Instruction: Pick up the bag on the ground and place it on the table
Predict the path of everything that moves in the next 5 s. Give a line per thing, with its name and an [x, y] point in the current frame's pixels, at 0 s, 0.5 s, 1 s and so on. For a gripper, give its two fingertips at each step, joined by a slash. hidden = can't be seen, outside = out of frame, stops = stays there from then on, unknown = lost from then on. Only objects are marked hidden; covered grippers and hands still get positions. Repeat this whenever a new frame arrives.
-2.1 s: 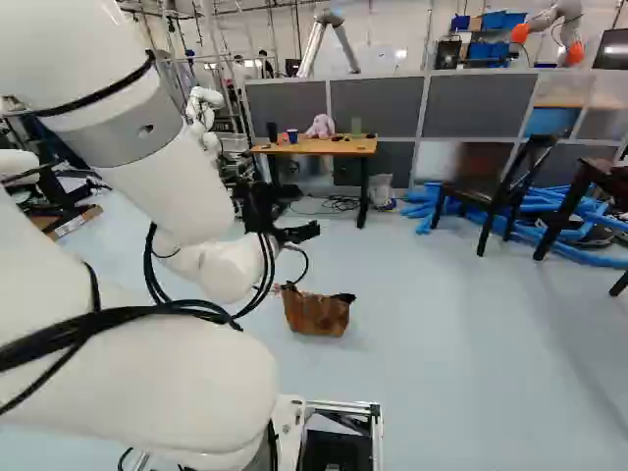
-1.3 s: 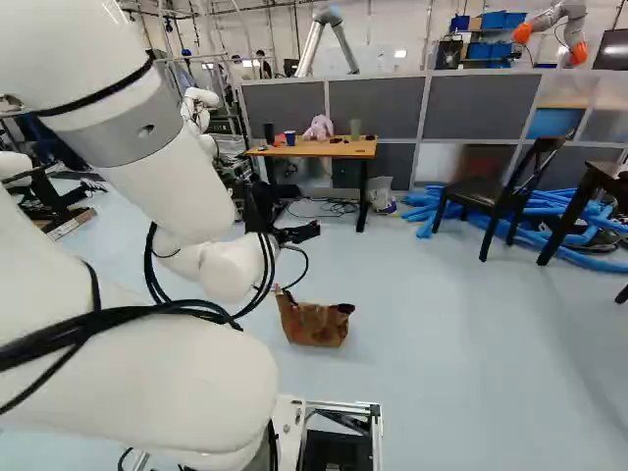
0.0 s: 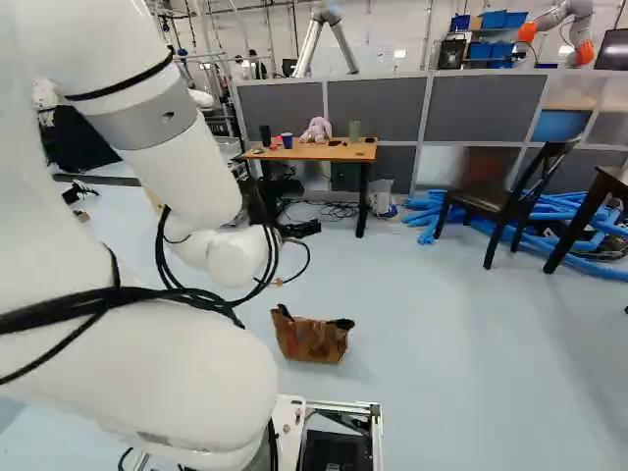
black gripper with orange fingertips: [268, 224]/[319, 226] [270, 232]/[321, 235] [270, 245]/[319, 248] [272, 262]/[317, 264] [276, 271]/[318, 272] [280, 275]/[320, 276] [283, 283]/[321, 280] [285, 292]/[321, 283] [287, 302]/[320, 286] [290, 312]/[318, 289] [293, 320]/[315, 293]

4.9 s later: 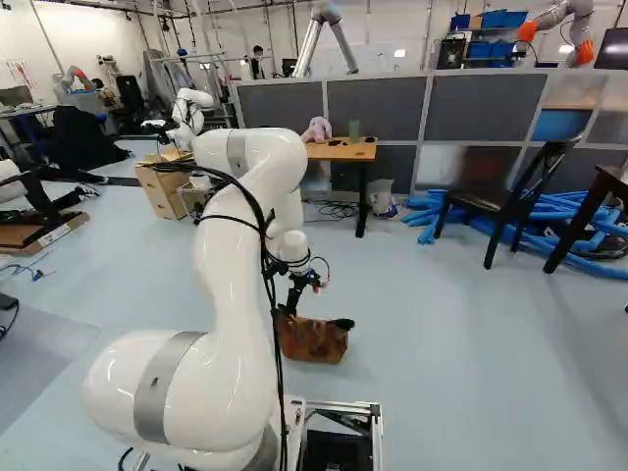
black gripper with orange fingertips: [292, 319]/[316, 292] [296, 326]/[313, 295] [299, 333]/[312, 301] [300, 337]/[312, 306] [302, 341]/[313, 311] [303, 342]/[313, 316] [305, 340]/[312, 322] [307, 337]/[311, 327] [308, 334]/[310, 328] [307, 331]/[309, 326] [306, 327]/[308, 322]

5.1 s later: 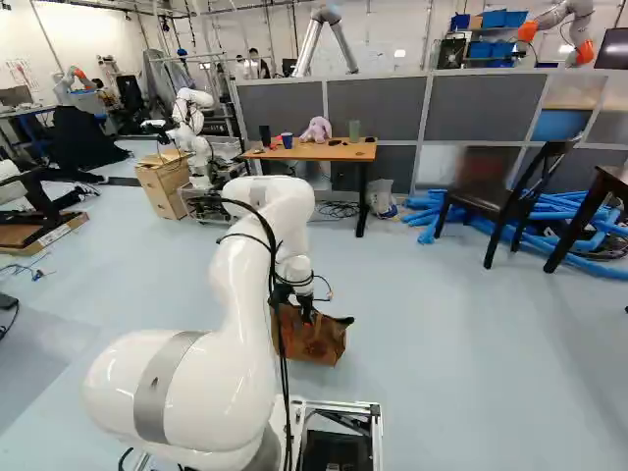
brown paper bag: [309, 336] [308, 330] [307, 324] [306, 319] [305, 313] [304, 307] [303, 301] [302, 294] [301, 288] [300, 282] [299, 276]
black gripper with orange fingertips: [306, 326]/[308, 321] [306, 320]/[308, 315] [305, 316]/[307, 311] [304, 310]/[306, 305] [303, 304]/[305, 299] [302, 298]/[304, 294] [301, 293]/[303, 288] [300, 286]/[302, 282] [299, 280]/[301, 275] [298, 274]/[300, 269] [297, 268]/[299, 263]

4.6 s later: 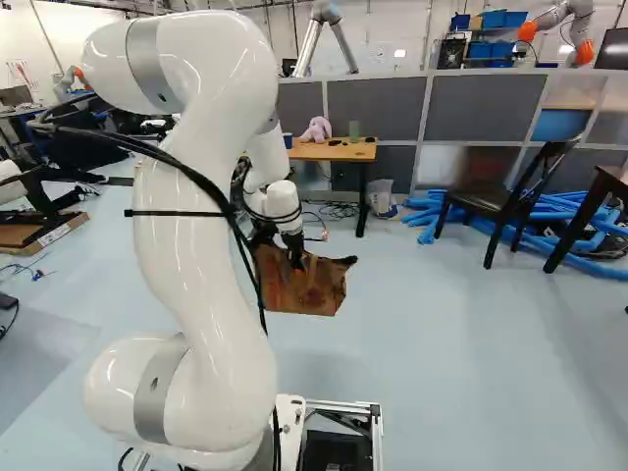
brown paper bag: [300, 281] [299, 275] [298, 270] [296, 263] [294, 255] [293, 252] [290, 247] [287, 240] [284, 229] [280, 218] [277, 207]
black gripper with orange fingertips: [298, 273]/[300, 268] [297, 267]/[299, 262] [296, 261]/[298, 256] [294, 255]/[297, 250] [292, 248]/[295, 243] [291, 245]/[294, 240] [290, 241]/[293, 236] [287, 232]/[290, 227] [284, 223]/[287, 218] [281, 213]/[284, 208] [278, 203]/[281, 198]

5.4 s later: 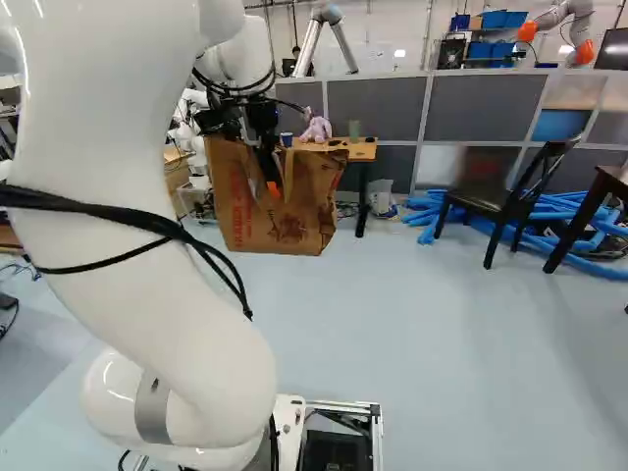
brown paper bag: [275, 198] [269, 184] stops
black gripper with orange fingertips: [275, 194]/[278, 189] [271, 183]/[274, 178] stops

